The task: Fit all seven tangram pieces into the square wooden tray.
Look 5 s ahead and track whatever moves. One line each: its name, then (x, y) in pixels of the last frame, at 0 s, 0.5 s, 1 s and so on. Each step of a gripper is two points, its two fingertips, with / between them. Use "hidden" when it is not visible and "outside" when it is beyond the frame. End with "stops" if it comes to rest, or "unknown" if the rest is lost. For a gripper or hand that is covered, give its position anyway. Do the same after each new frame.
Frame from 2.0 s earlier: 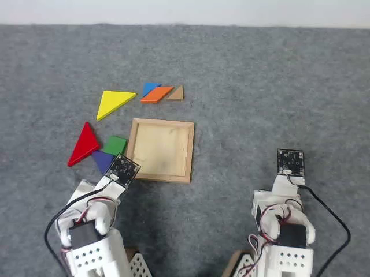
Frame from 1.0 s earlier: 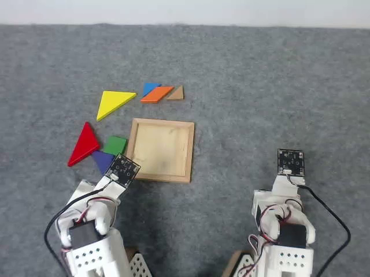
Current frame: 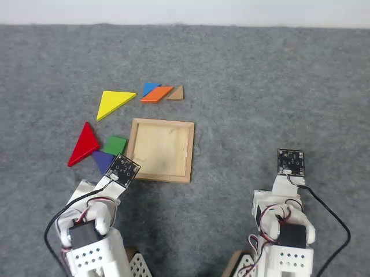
left gripper: (96, 186)/(101, 189) (96, 186)/(101, 189) (96, 186)/(101, 189) (96, 186)/(101, 189) (96, 186)/(101, 189) (98, 185)/(103, 188) (108, 181)/(112, 185) (108, 181)/(112, 185) (93, 168)/(100, 171) (68, 157)/(91, 162) (68, 149)/(102, 155)
right gripper: (264, 191)/(270, 192) (260, 191)/(266, 191) (244, 192)/(250, 191) (244, 192)/(250, 191) (244, 192)/(250, 191) (244, 192)/(250, 191) (243, 188)/(249, 187) (239, 167)/(245, 166) (231, 161)/(237, 159) (223, 169)/(228, 167) (222, 171)/(228, 169)

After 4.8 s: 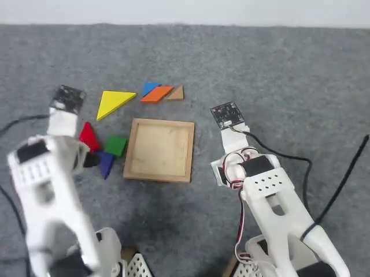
large yellow triangle: (113, 102) (113, 102) (113, 102) (113, 102) (113, 102) (113, 102) (112, 104) (110, 112) (108, 118) stops
left gripper: (66, 155)/(100, 160) (71, 141)/(105, 148) (86, 116)/(116, 128) (99, 96)/(125, 113) (102, 93)/(127, 108) (100, 84)/(123, 88) (100, 93)/(115, 94) (91, 103)/(101, 103) (82, 113)/(89, 114) (77, 121)/(87, 126) (83, 114)/(102, 130)

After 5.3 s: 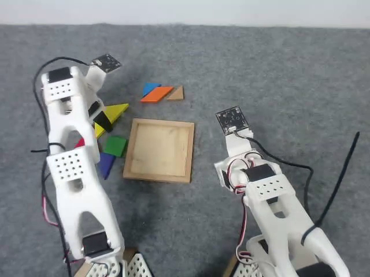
large red triangle: (86, 147) (86, 145) (84, 148) (84, 148) (84, 149) (84, 149) (83, 150) (81, 151) stops
dark blue medium triangle: (103, 162) (104, 161) (105, 161) (105, 161) (105, 161) (105, 162) (104, 162) (103, 164) (104, 166) (106, 167) (108, 169)
left gripper: (92, 111)/(111, 132) (97, 107)/(114, 126) (98, 104)/(114, 126) (98, 102)/(111, 124) (98, 101)/(110, 124) (99, 102)/(110, 125) (97, 104)/(108, 127) (90, 111)/(98, 136) (89, 112)/(97, 132) (89, 111)/(99, 125) (90, 111)/(100, 118)

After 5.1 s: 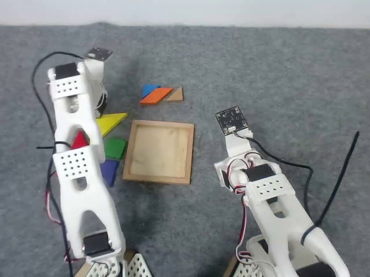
large yellow triangle: (105, 125) (105, 125) (105, 125) (101, 119) (102, 121) (104, 123) (104, 126) (103, 131) (101, 135) (101, 140) (118, 146)
large red triangle: (79, 152) (79, 152) (79, 152) (79, 152) (79, 152) (79, 152) (77, 153) (75, 156) (72, 159) stops
green square: (114, 148) (114, 148) (114, 148) (114, 151) (114, 151) (114, 151) (114, 152) (114, 154) (114, 157) stops
dark blue medium triangle: (108, 169) (108, 169) (108, 169) (108, 170) (108, 170) (108, 170) (108, 171) (108, 174) (108, 177) stops
left gripper: (90, 111)/(100, 117) (93, 115)/(109, 129) (96, 120)/(117, 141) (92, 109)/(110, 129) (94, 110)/(110, 132) (96, 112)/(110, 135) (96, 114)/(109, 139) (95, 119)/(107, 143) (95, 124)/(104, 148) (95, 128)/(103, 152) (113, 133)/(117, 158)

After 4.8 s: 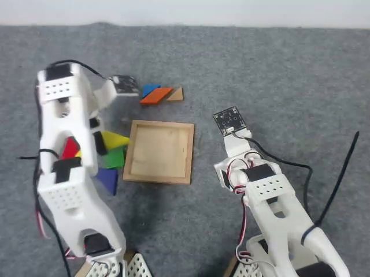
large yellow triangle: (102, 143) (141, 151) (158, 153) (159, 152) (158, 152) (145, 155) (142, 149) (140, 151) (142, 148) stops
left gripper: (97, 130)/(104, 155) (137, 139)/(137, 162) (154, 141)/(152, 164) (155, 140)/(153, 163) (154, 140)/(152, 163) (153, 144)/(136, 158) (157, 147)/(133, 147) (156, 148)/(132, 148) (158, 145)/(134, 145) (159, 144)/(134, 144) (160, 141)/(139, 144)
right gripper: (225, 171)/(231, 169) (238, 159)/(244, 157) (244, 152)/(250, 151) stops

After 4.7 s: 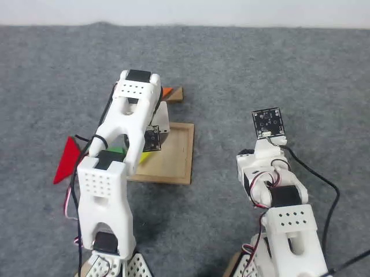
left gripper: (160, 144)/(134, 144) (161, 140)/(142, 144) (162, 136)/(149, 145) (165, 133)/(158, 143) (167, 138)/(162, 144) (156, 143)/(151, 149) (124, 147)/(118, 154) (82, 150)/(76, 158) (62, 155)/(59, 167) (63, 155)/(63, 171) (75, 162)/(58, 172)

